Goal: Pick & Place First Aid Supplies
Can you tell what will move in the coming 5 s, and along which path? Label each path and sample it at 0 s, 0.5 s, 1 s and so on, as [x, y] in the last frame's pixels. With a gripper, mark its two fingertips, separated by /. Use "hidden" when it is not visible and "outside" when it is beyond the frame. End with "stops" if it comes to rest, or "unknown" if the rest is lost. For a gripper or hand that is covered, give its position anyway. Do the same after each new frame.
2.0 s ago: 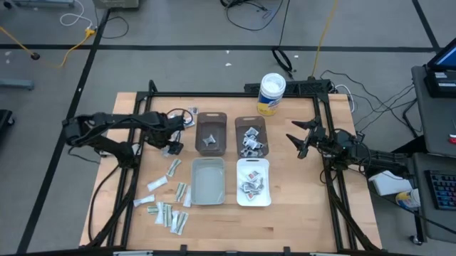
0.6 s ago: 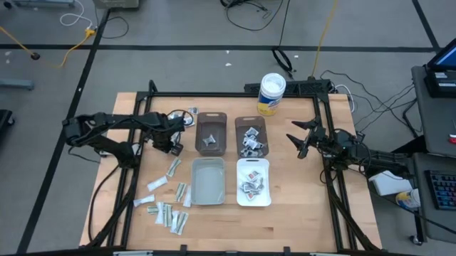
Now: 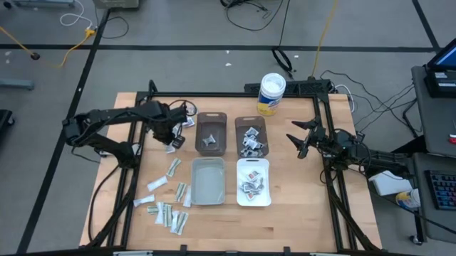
robot's left gripper: [165, 143]/[166, 144] [166, 140]/[167, 141] [191, 128]/[192, 129] [205, 120]/[207, 122] [211, 124]/[215, 130] [204, 120]/[211, 128] [186, 125]/[192, 129] [163, 137]/[172, 141] [158, 142]/[169, 145] [165, 144]/[174, 146] [165, 147]/[174, 150]

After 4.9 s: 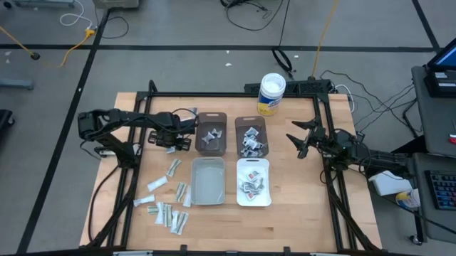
small foil packet: [170, 146] [170, 146] [170, 146] hidden hidden hidden hidden hidden hidden [212, 144] [212, 144]
robot's left gripper: [165, 147]/[175, 149] [167, 148]/[175, 151] [170, 149]/[173, 150] [171, 148]/[172, 148] [167, 144]/[169, 145] [171, 139]/[173, 140] [194, 131]/[196, 132] [205, 135]/[206, 136] [209, 140]/[211, 141] [208, 140]/[212, 144] [205, 133]/[211, 142]

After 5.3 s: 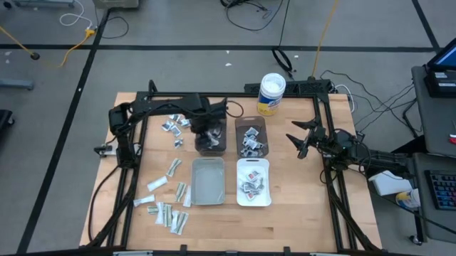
robot's left gripper: [198, 131]/[201, 142] [186, 134]/[190, 146] [176, 134]/[180, 145] [179, 135]/[184, 145] [178, 138]/[184, 148] [180, 141]/[183, 146] [181, 144]/[181, 145] [181, 135]/[181, 135] [184, 131]/[184, 131] [198, 121]/[199, 121] [203, 121]/[204, 122]

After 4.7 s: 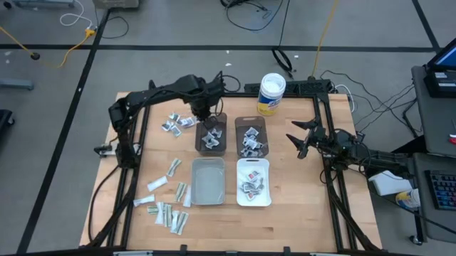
robot's left gripper: [203, 117]/[203, 118] [205, 123]/[205, 123] [207, 128]/[208, 128] [209, 127]/[212, 130] [207, 120]/[214, 128] [196, 115]/[205, 119] [184, 119]/[194, 120] [167, 131]/[177, 130] [167, 129]/[178, 128] [167, 133]/[178, 132] [168, 134]/[174, 134]

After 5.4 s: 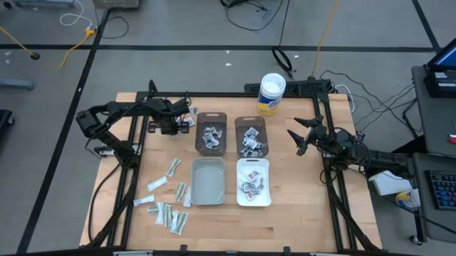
small foil packet: [175, 134] [174, 132] hidden hidden [211, 127] [213, 128] stops
robot's left gripper: [172, 134]/[172, 134] [172, 132]/[172, 132] [172, 131]/[172, 131] [185, 125]/[185, 125] [203, 120]/[203, 120] [211, 127]/[211, 128] [212, 124]/[216, 130] [209, 118]/[215, 129] [197, 112]/[203, 122] [187, 110]/[195, 119] [179, 109]/[187, 117]

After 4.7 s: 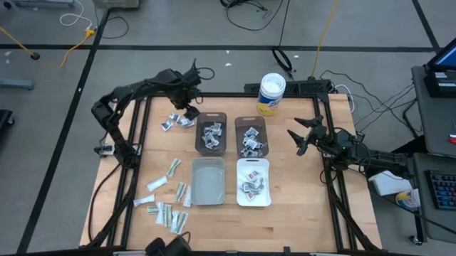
robot's left gripper: [183, 109]/[190, 117] [180, 112]/[187, 120] [180, 117]/[187, 125] [181, 121]/[184, 124] [178, 123]/[179, 123] [173, 122]/[173, 122] [181, 121]/[182, 121] [204, 119]/[204, 119] [211, 124]/[211, 124] [215, 135]/[215, 135] [215, 133]/[216, 137]

